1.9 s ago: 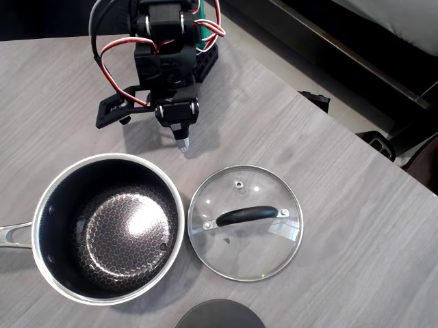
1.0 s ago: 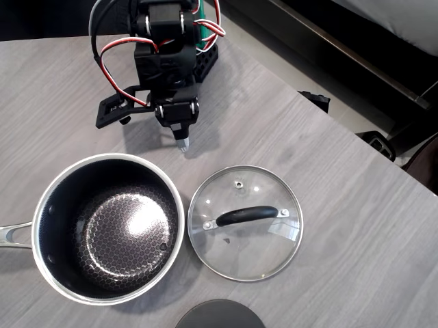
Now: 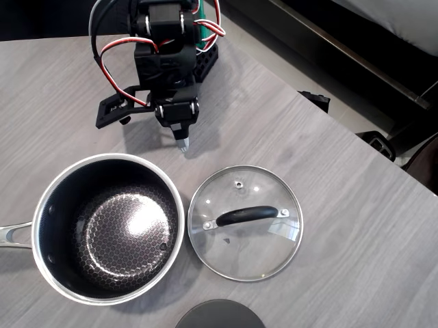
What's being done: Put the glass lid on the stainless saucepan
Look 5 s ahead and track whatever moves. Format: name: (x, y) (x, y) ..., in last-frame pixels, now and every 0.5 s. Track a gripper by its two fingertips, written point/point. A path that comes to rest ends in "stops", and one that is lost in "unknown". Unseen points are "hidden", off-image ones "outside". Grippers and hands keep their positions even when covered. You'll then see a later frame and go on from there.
glass lid with black handle: (246, 223) (246, 223) (246, 223) (246, 223) (246, 223) (246, 223) (246, 223) (246, 223) (245, 219) (248, 214) (235, 224)
gripper: (184, 145)/(184, 146) (184, 145)/(184, 146) (184, 145)/(184, 146) (189, 145)/(189, 145) (190, 154)/(190, 155) (195, 152)/(194, 153) (245, 183)/(248, 205) (255, 207)/(260, 232) (251, 213)/(253, 223) (261, 205)/(262, 208) (243, 196)/(243, 199)

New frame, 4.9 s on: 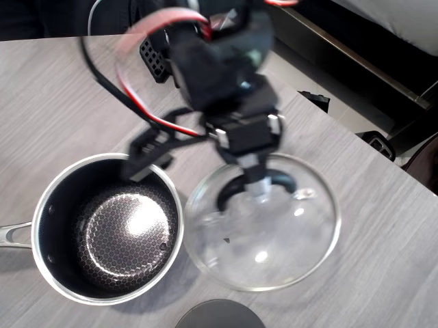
glass lid with black handle: (262, 222) (127, 231) (105, 226) (114, 222) stops
gripper: (263, 193)/(263, 195) (135, 207)/(133, 210) (104, 214)/(102, 216) (105, 224)/(103, 227) (96, 219)/(83, 234) (161, 151)/(157, 158) (196, 142)/(196, 143) (200, 147)/(200, 147) (198, 144)/(198, 144) stops

